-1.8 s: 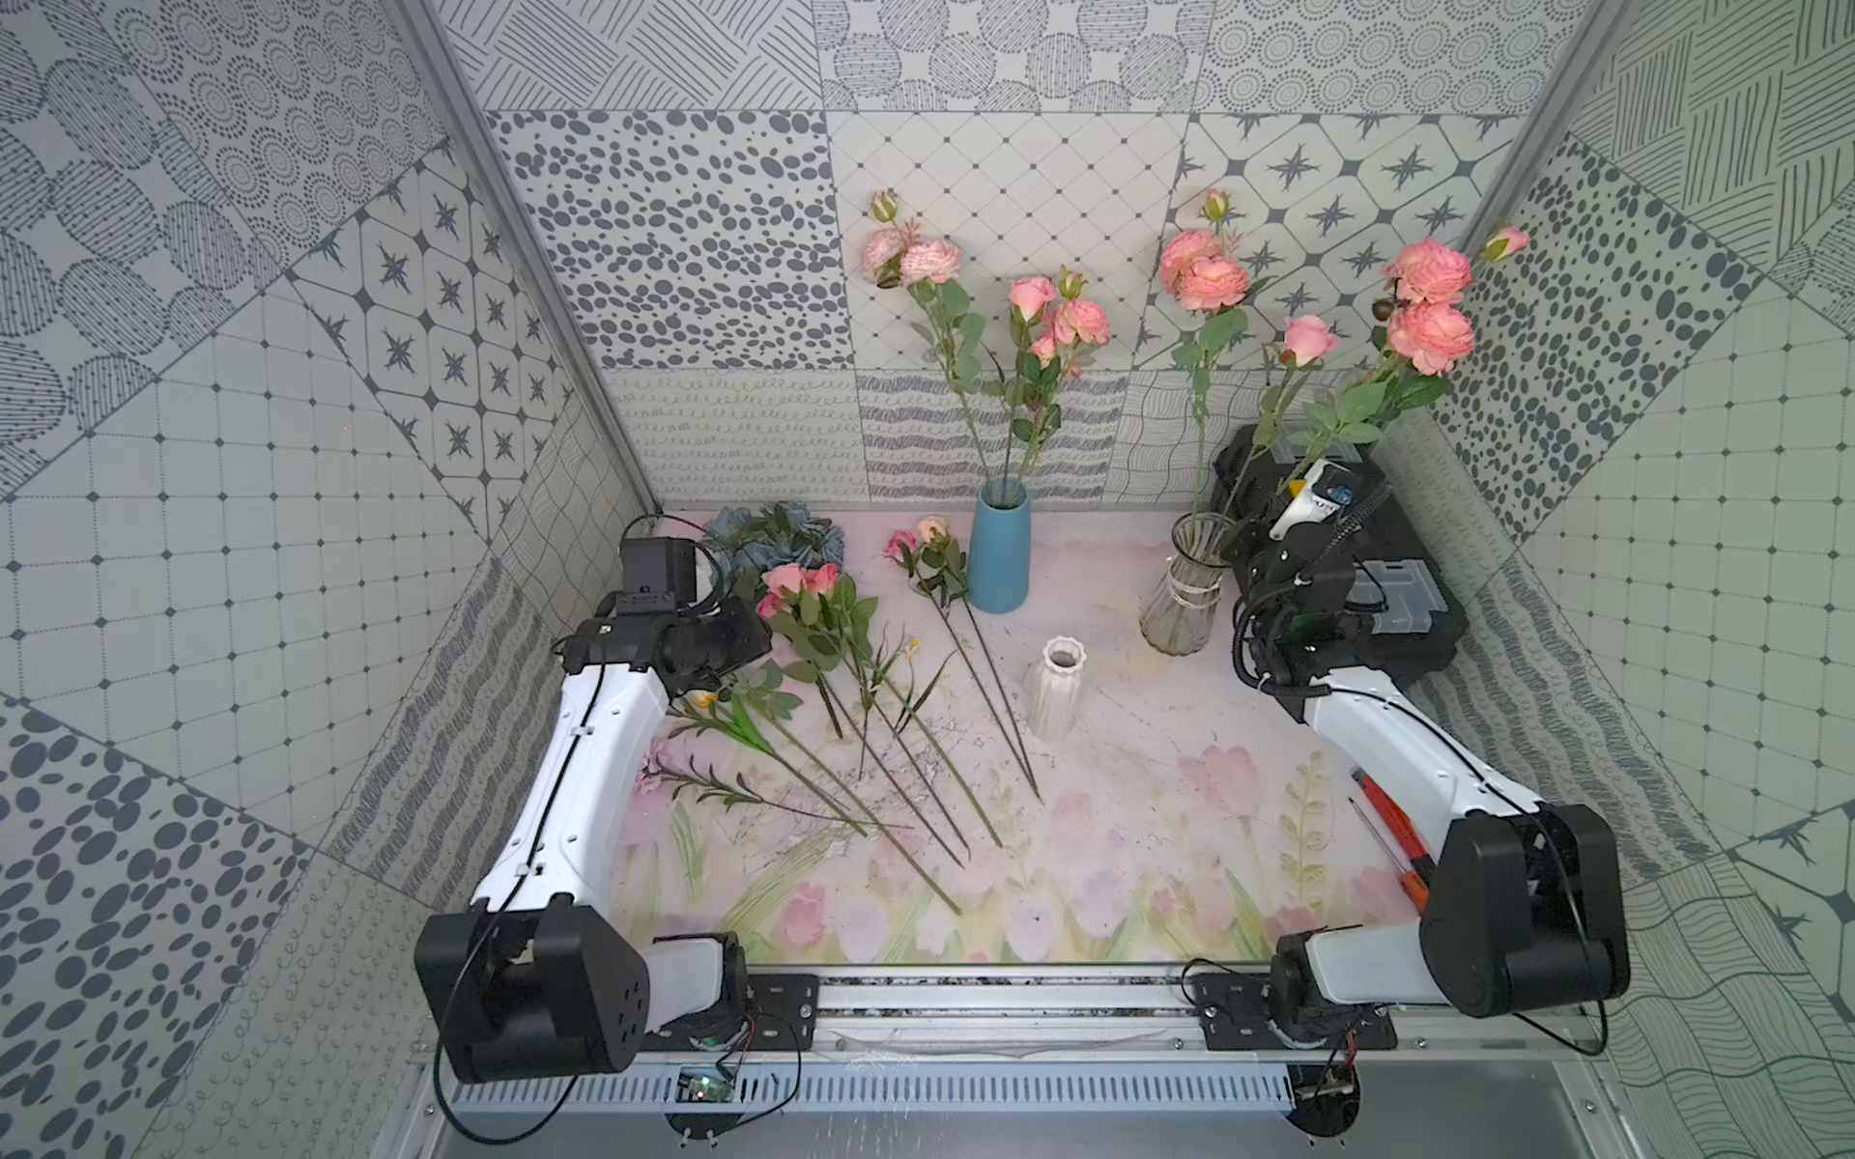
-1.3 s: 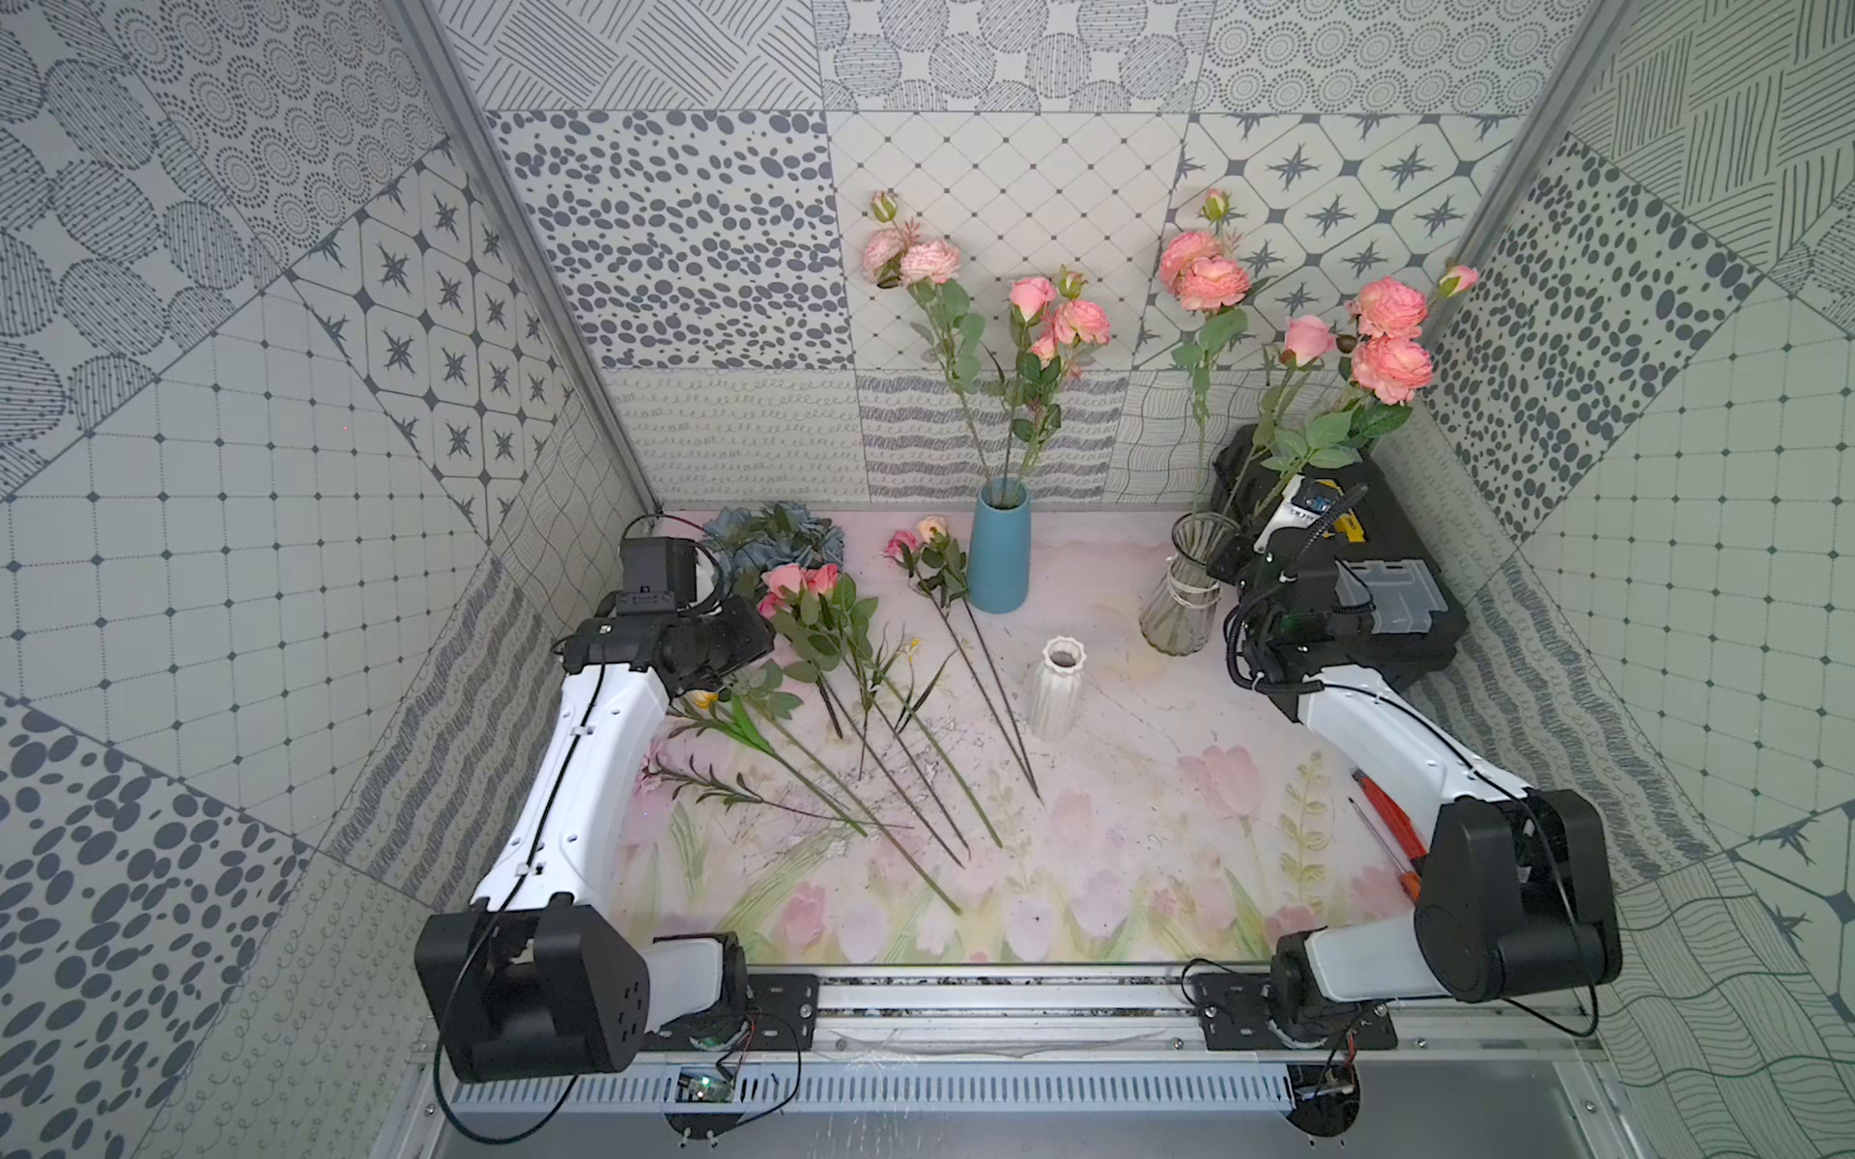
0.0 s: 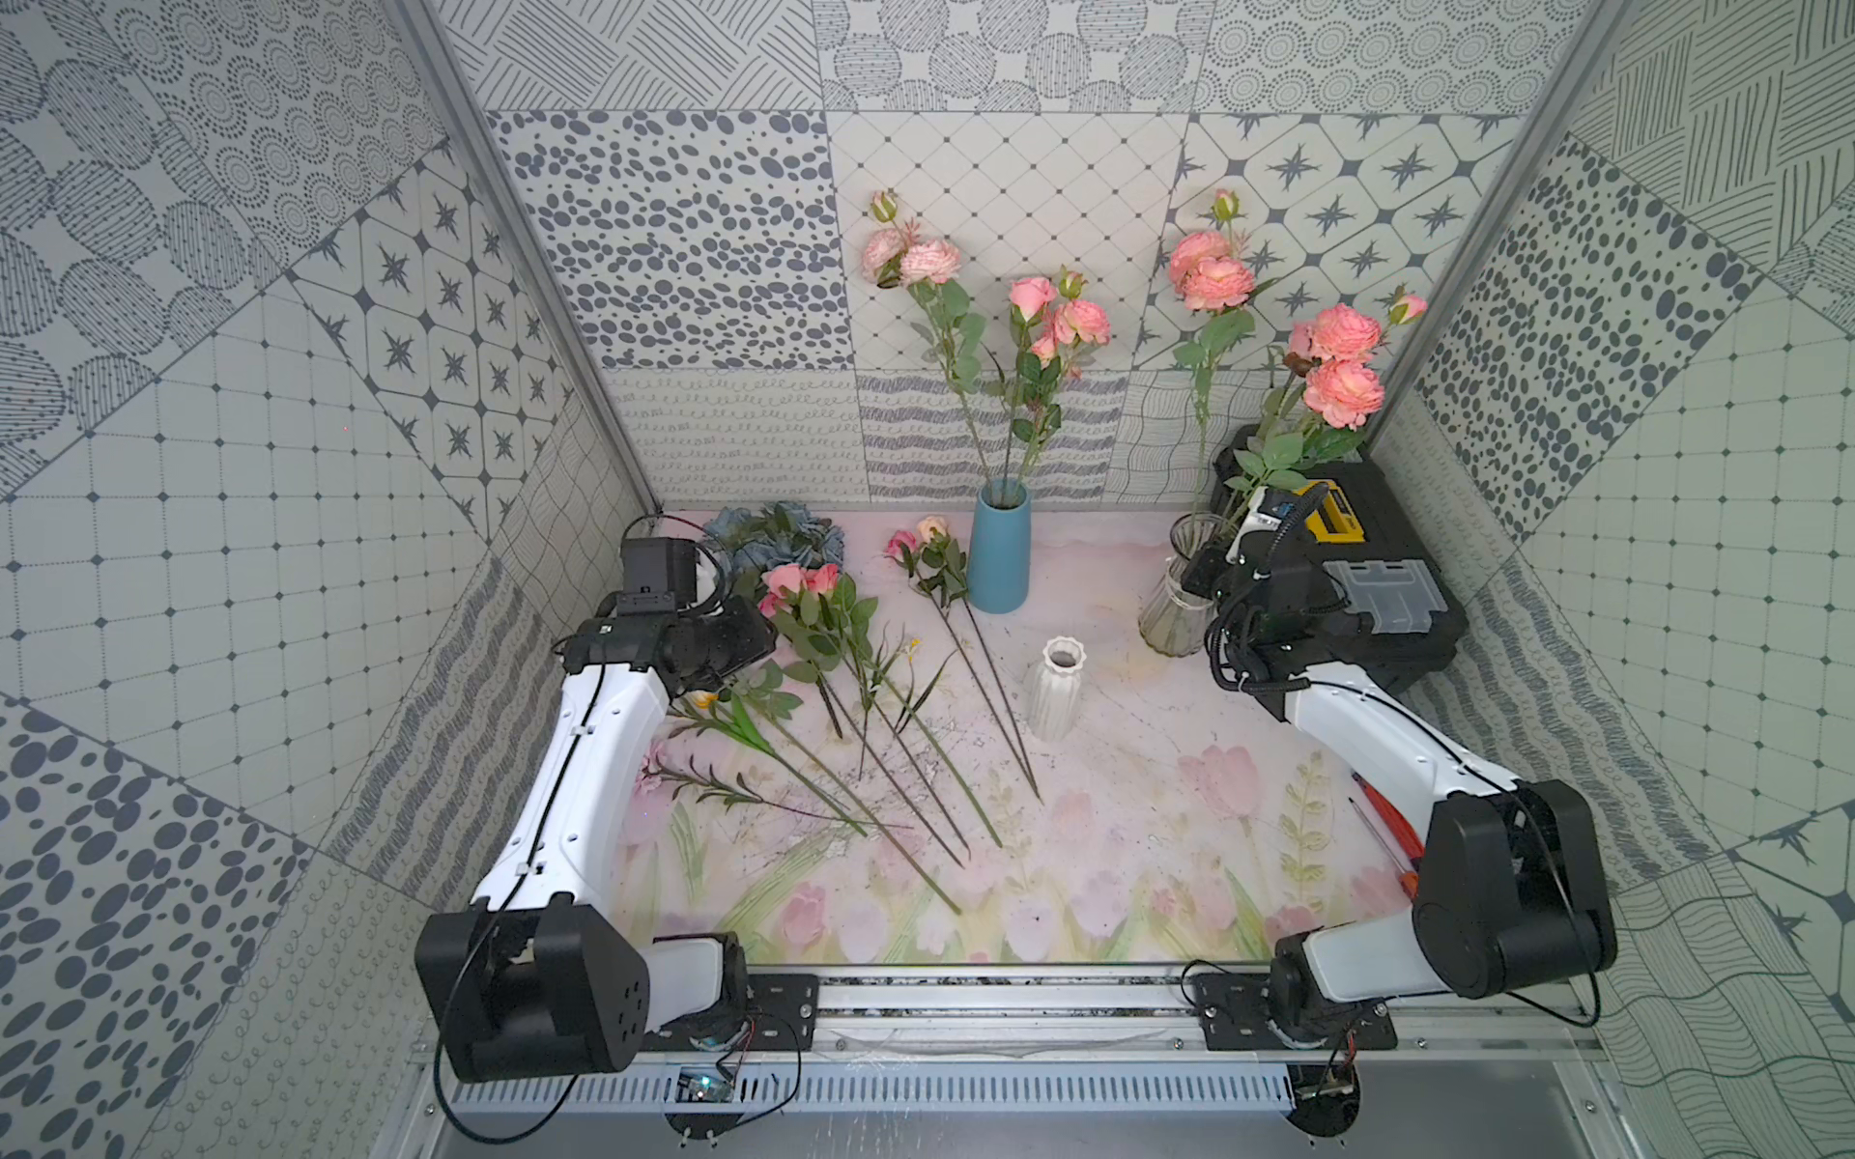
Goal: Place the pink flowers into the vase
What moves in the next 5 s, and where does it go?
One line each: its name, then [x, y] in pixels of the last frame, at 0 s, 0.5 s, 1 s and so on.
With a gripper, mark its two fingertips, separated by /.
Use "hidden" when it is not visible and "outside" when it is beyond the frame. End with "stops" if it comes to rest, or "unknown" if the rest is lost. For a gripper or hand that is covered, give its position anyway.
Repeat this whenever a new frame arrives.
pink peony spray with pink bud: [1301, 449] [1309, 465] [1324, 483] [1349, 494] stops
robot's left gripper: [745, 648]/[775, 631] [745, 648]/[775, 631] [744, 649]/[776, 630] [743, 649]/[776, 630] [739, 649]/[772, 631] [732, 648]/[764, 630] [729, 650]/[761, 631] [785, 650]/[809, 637] [827, 669]/[845, 658] [849, 669]/[861, 660] [855, 655]/[856, 654]
robot's right gripper: [1213, 538]/[1215, 539] [1205, 539]/[1216, 543] [1191, 542]/[1222, 552] [1165, 555]/[1202, 564] [1143, 571]/[1181, 580] [1110, 579]/[1148, 583] [1056, 608]/[1090, 600] stops

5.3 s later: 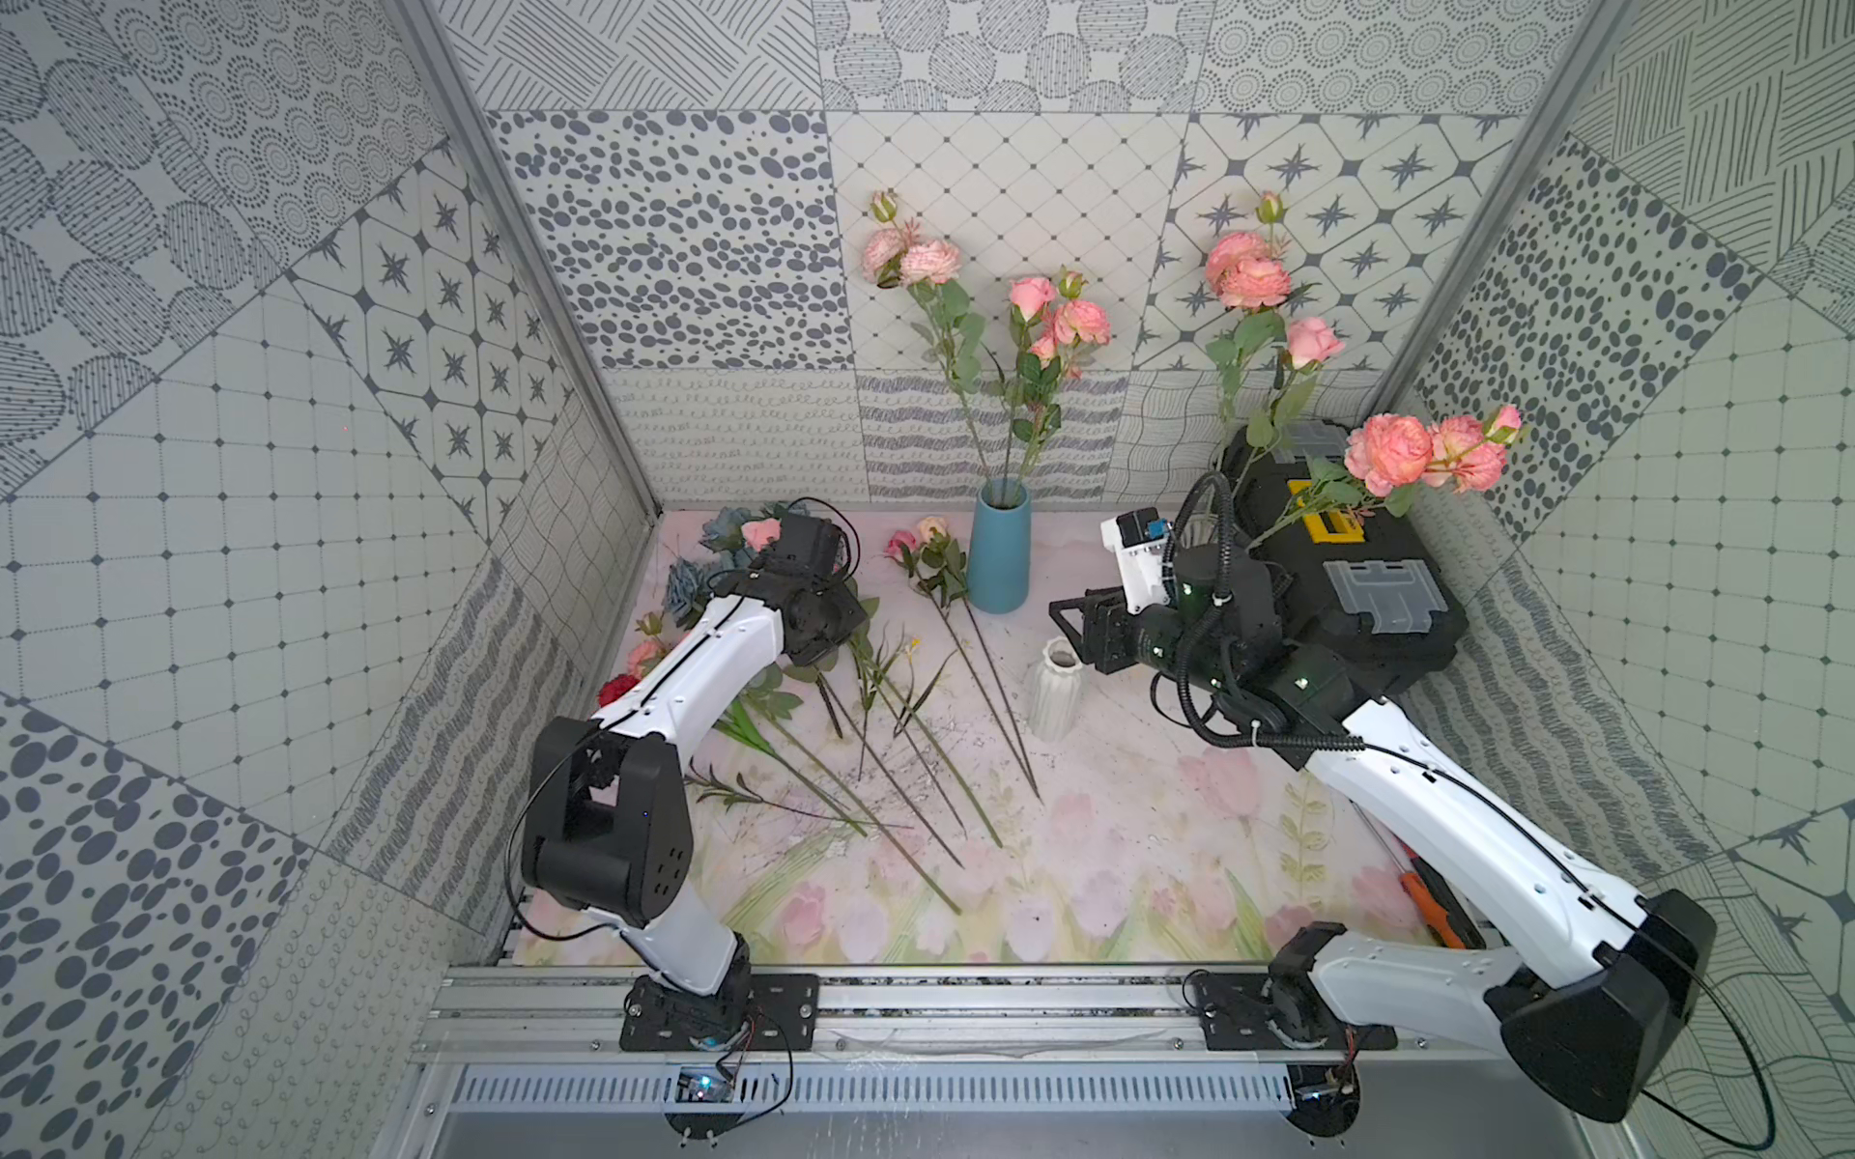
pale pink rose with dark stem: [832, 649] [782, 691] [778, 726] stops
robot's left gripper: [842, 630]/[843, 630] [785, 686]/[786, 685] [789, 728]/[789, 727] [790, 715]/[791, 714] stops
robot's right gripper: [1050, 609]/[1082, 600] [945, 645]/[973, 629] [897, 697]/[917, 682] [861, 720]/[879, 704] [826, 699]/[844, 685] [839, 699]/[855, 687] [839, 707]/[853, 696] [843, 711]/[857, 700] [832, 704]/[846, 693] [823, 706]/[837, 694] [834, 713]/[838, 710]

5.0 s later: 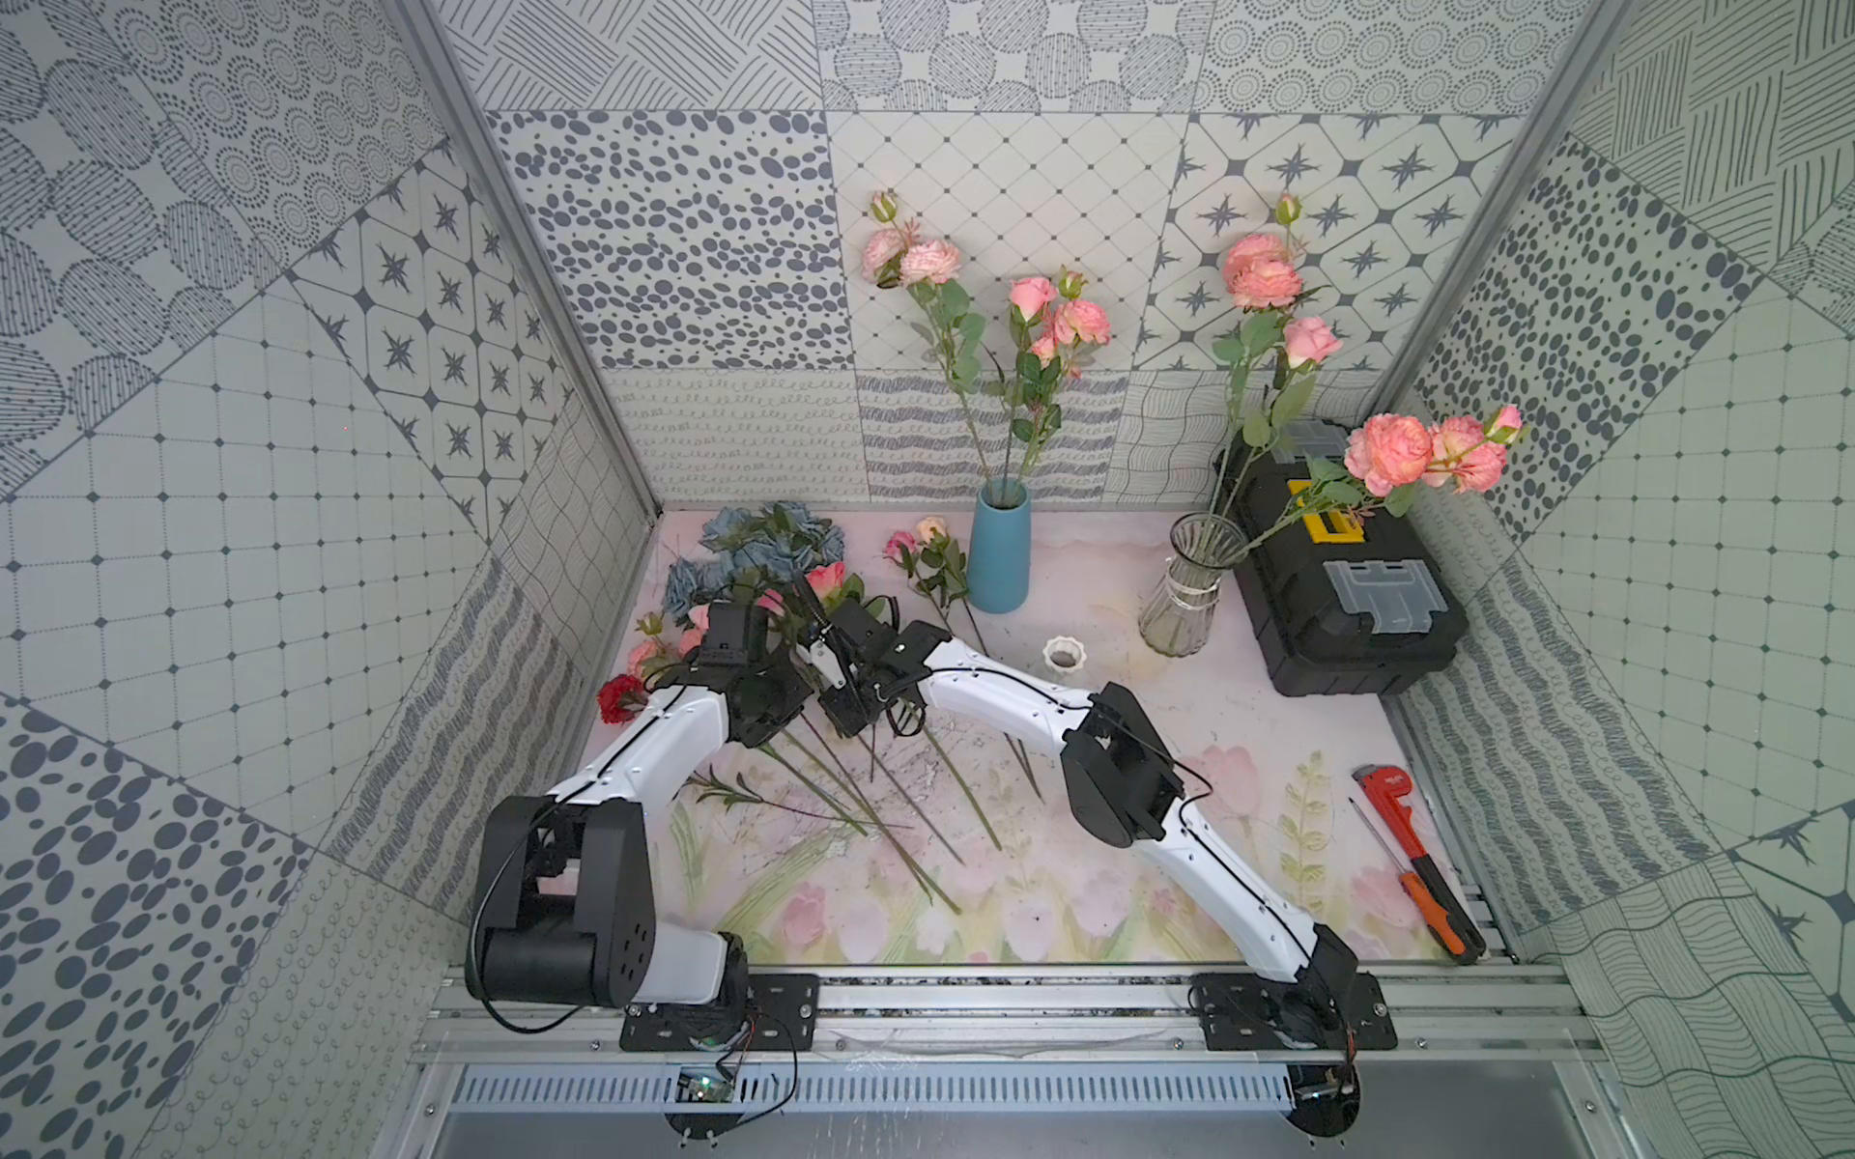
pale pink rose with dark stem: [780, 721] [780, 719] [785, 707] [788, 697] [795, 683] [813, 651] [837, 617] [871, 588] [893, 578] [902, 575] [907, 571]
small deep pink rosebud: [843, 710] [846, 701] [864, 619] [933, 592] [951, 620] stops
robot's left gripper: [795, 703]/[796, 702] [795, 701]/[796, 700] [795, 690]/[796, 690] [797, 683]/[798, 682] [800, 678]/[801, 677] [826, 643]/[827, 642] [853, 610]/[854, 610] [888, 582]/[889, 582] [910, 573]/[910, 573] stops
robot's right gripper: [834, 713]/[838, 710] [837, 705]/[838, 704] [861, 618]/[862, 618] [923, 583]/[942, 576] [890, 626]/[912, 615] [878, 620]/[898, 609] [899, 632]/[915, 623] [906, 623]/[919, 617] [904, 622]/[915, 617] stops

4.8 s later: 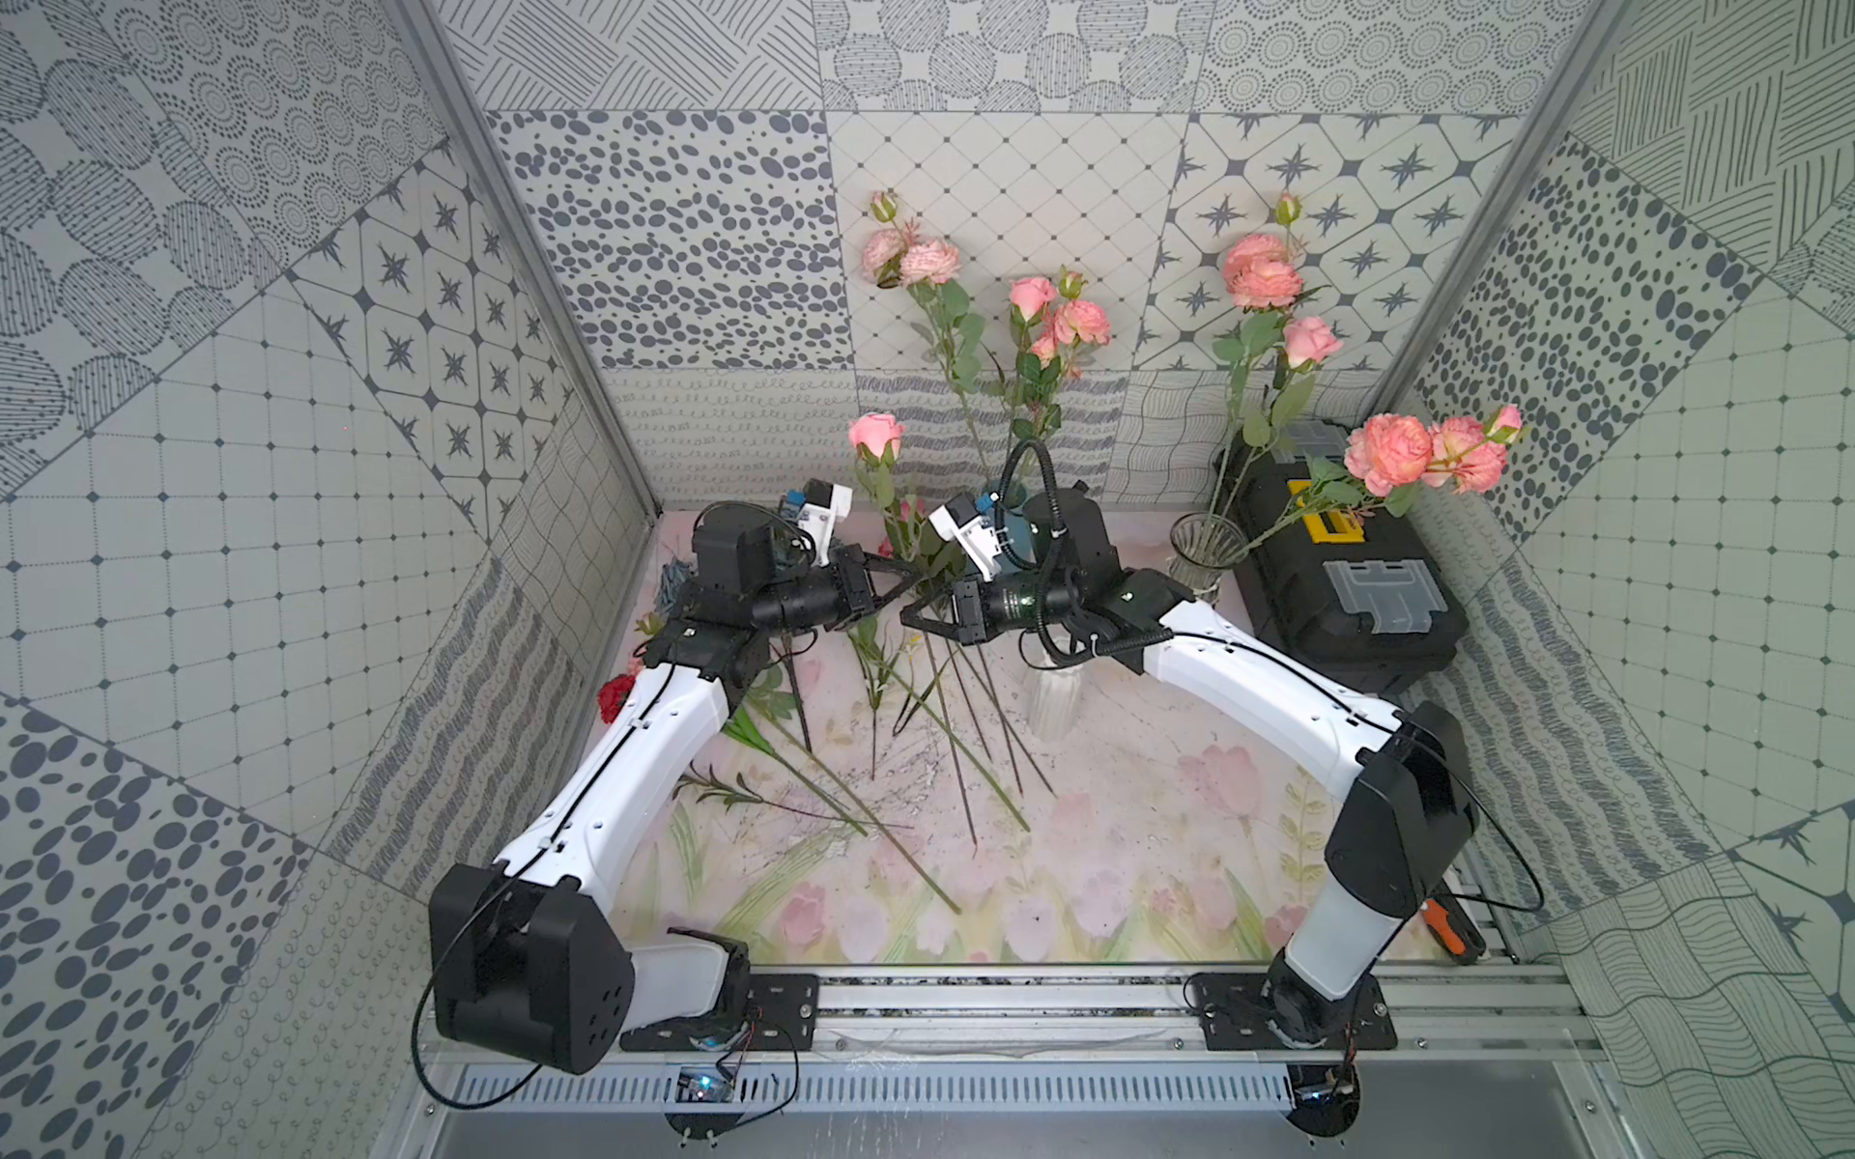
pale pink rose with dark stem: [907, 574] [907, 568] [959, 539] [1043, 455] [1133, 409] [1176, 378] [1179, 369] [1141, 399] [1111, 470] [1103, 499] [1096, 514]
robot's left gripper: [921, 572]/[921, 572] [917, 571]/[927, 564] [864, 584]/[893, 573] [814, 625]/[848, 615] [789, 633]/[822, 622] stops
robot's right gripper: [902, 617]/[905, 617] [907, 612]/[908, 611] [953, 591]/[955, 590] [1029, 539]/[1032, 538] [1099, 502]/[1103, 501] [1138, 481]/[1142, 481] [1123, 471]/[1127, 470] [1094, 482]/[1098, 481] [1080, 533]/[1083, 533] [1070, 557]/[1073, 557] [1068, 571]/[1072, 570]

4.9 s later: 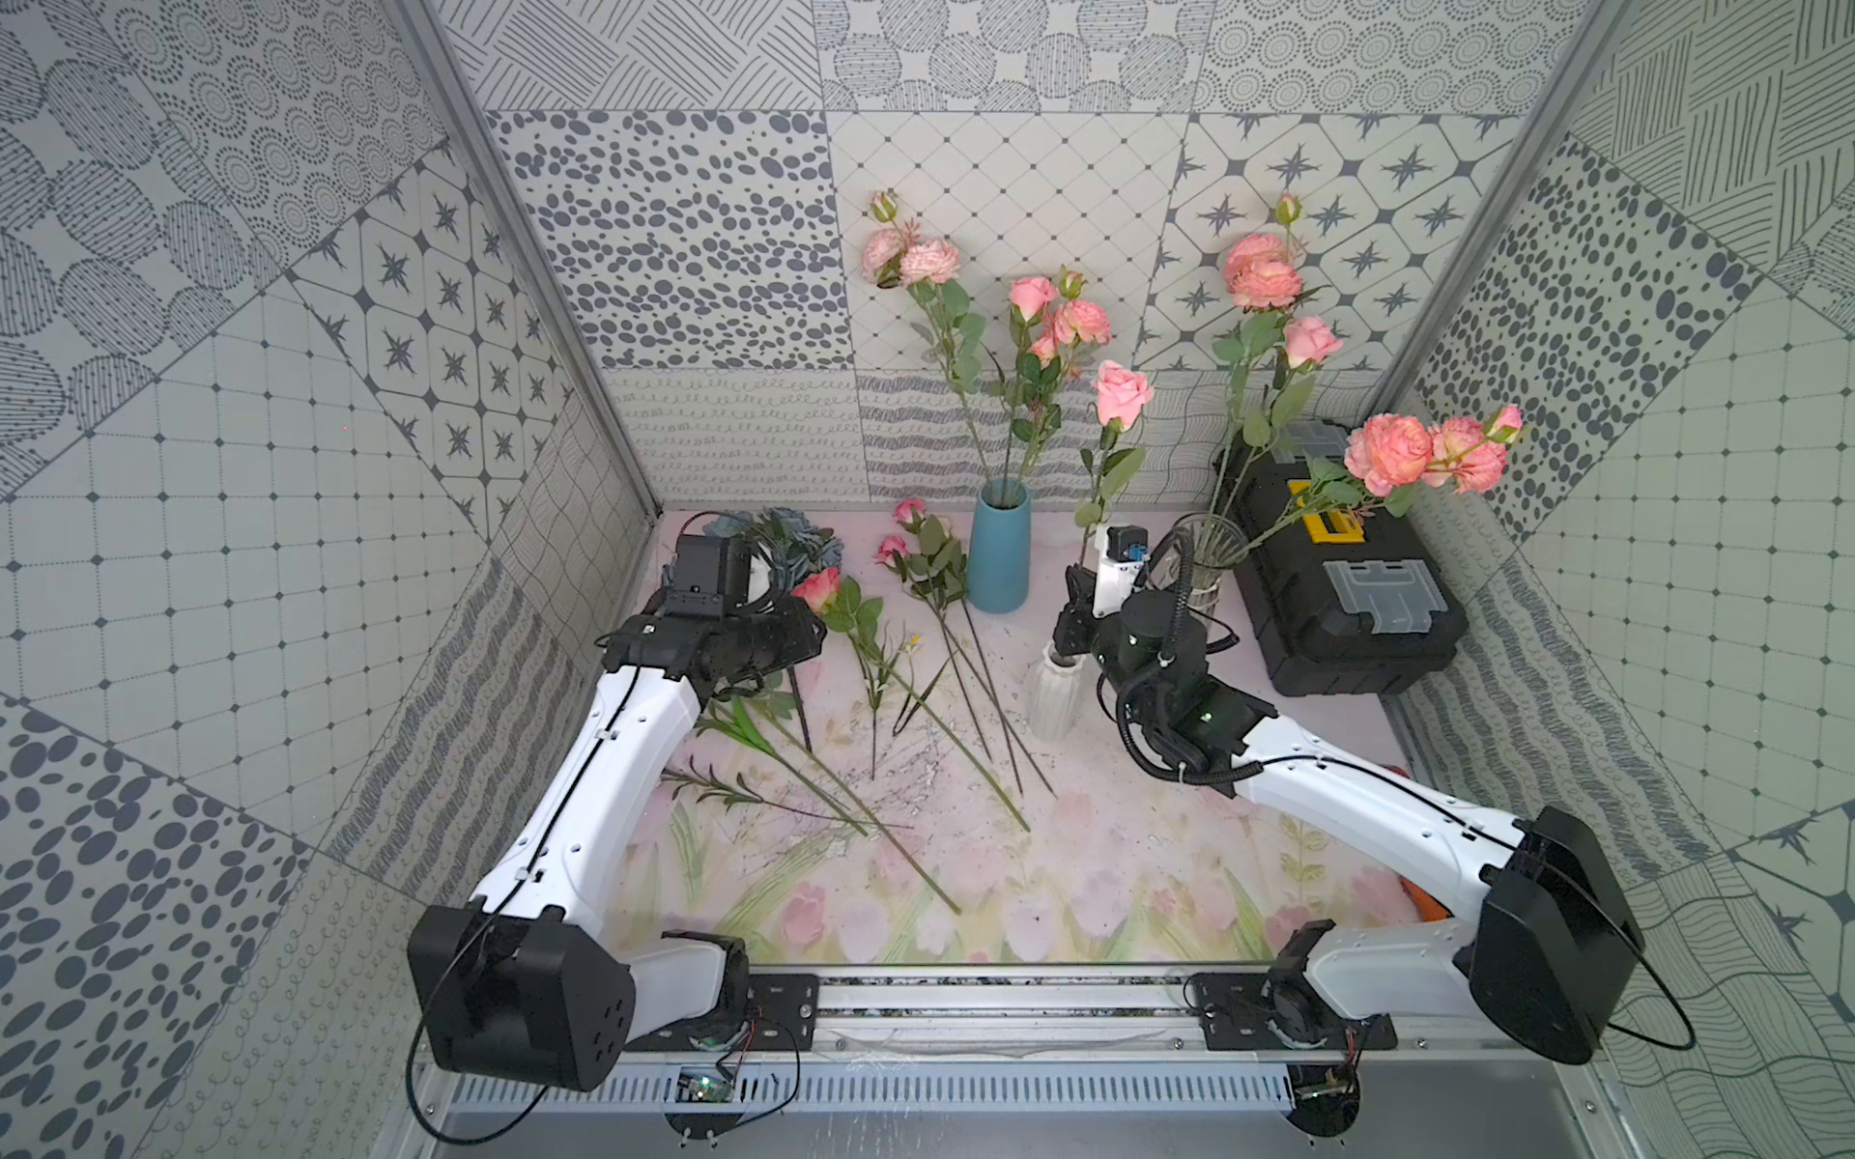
coral pink rose with green stem: [890, 669] [890, 669] [890, 669] [890, 669] [890, 669] [890, 669] [890, 669] [890, 669] [891, 666] [894, 642] [888, 590]
robot's left gripper: [793, 641]/[824, 629] [793, 641]/[824, 629] [793, 641]/[823, 629] [797, 635]/[827, 622] [855, 643]/[879, 633] [882, 703]/[898, 692] [900, 692]/[913, 679] [901, 686]/[909, 677] [901, 684]/[903, 681] [901, 657]/[902, 656] [890, 609]/[891, 609]
robot's right gripper: [1068, 570]/[1072, 570] [1061, 578]/[1069, 577] [1054, 581]/[1078, 579] [1064, 598]/[1101, 596] [1077, 617]/[1114, 612] [1074, 635]/[1111, 626] [1073, 643]/[1108, 634] [1079, 643]/[1114, 635] [1080, 642]/[1115, 635] [1080, 642]/[1116, 634] [1068, 667]/[1100, 655]

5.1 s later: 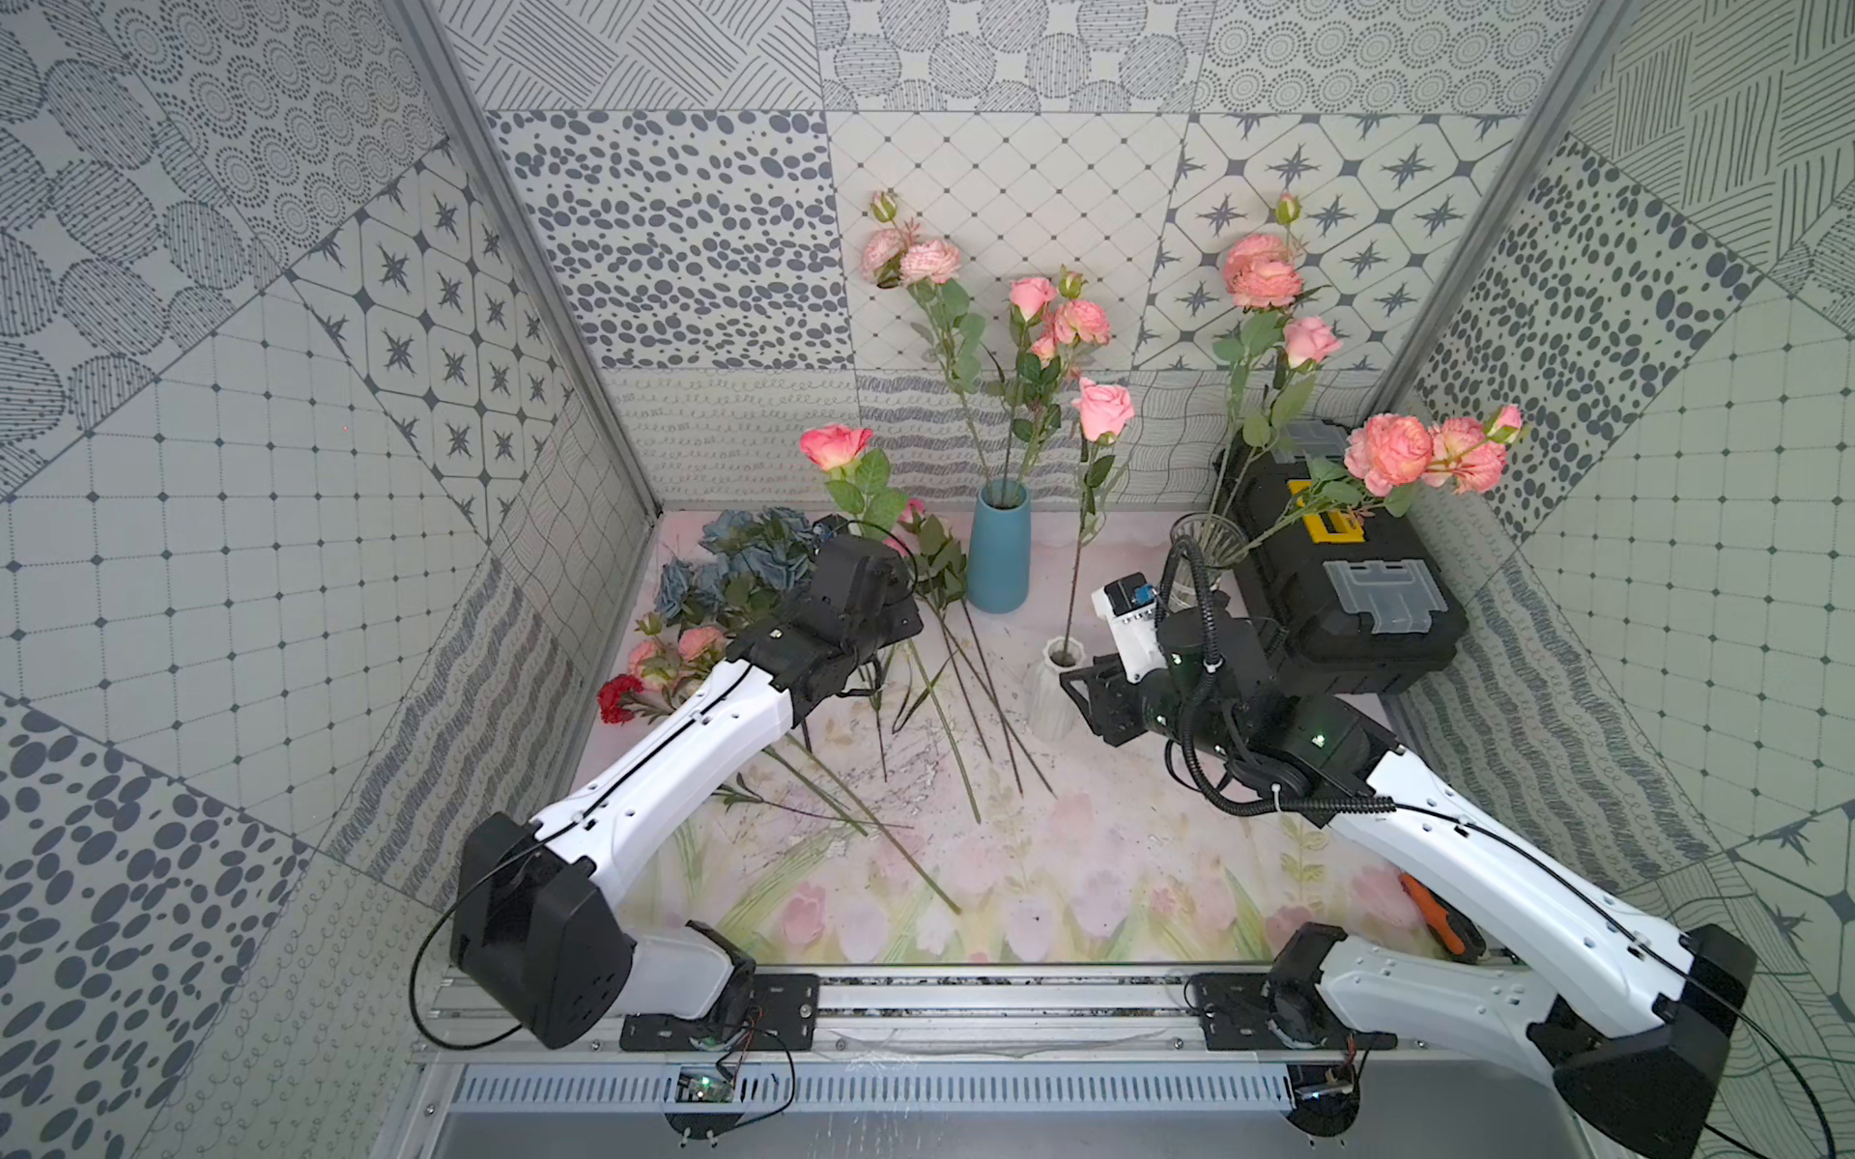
coral pink rose with green stem: [887, 579] [914, 561] [933, 553] [937, 550] [934, 544] [944, 533] [994, 498] [1071, 443] [1169, 413] [1256, 393] [1264, 386]
robot's left gripper: [895, 598]/[896, 598] [914, 583]/[915, 583] [947, 585]/[947, 585] [958, 585]/[958, 585] [958, 583]/[958, 582] [945, 586]/[966, 580] [915, 597]/[946, 591] [893, 616]/[928, 606] [918, 644]/[954, 637] [950, 653]/[987, 650] [985, 654]/[1022, 654]
robot's right gripper: [1063, 677]/[1095, 664] [1001, 666]/[1024, 650] [960, 648]/[980, 635] [951, 650]/[967, 641] [955, 646]/[956, 645] [961, 637]/[962, 637] [1001, 615]/[1003, 614] [1063, 579]/[1065, 578] [1143, 558]/[1145, 557] [1185, 552]/[1188, 551] [1189, 543]/[1192, 542]

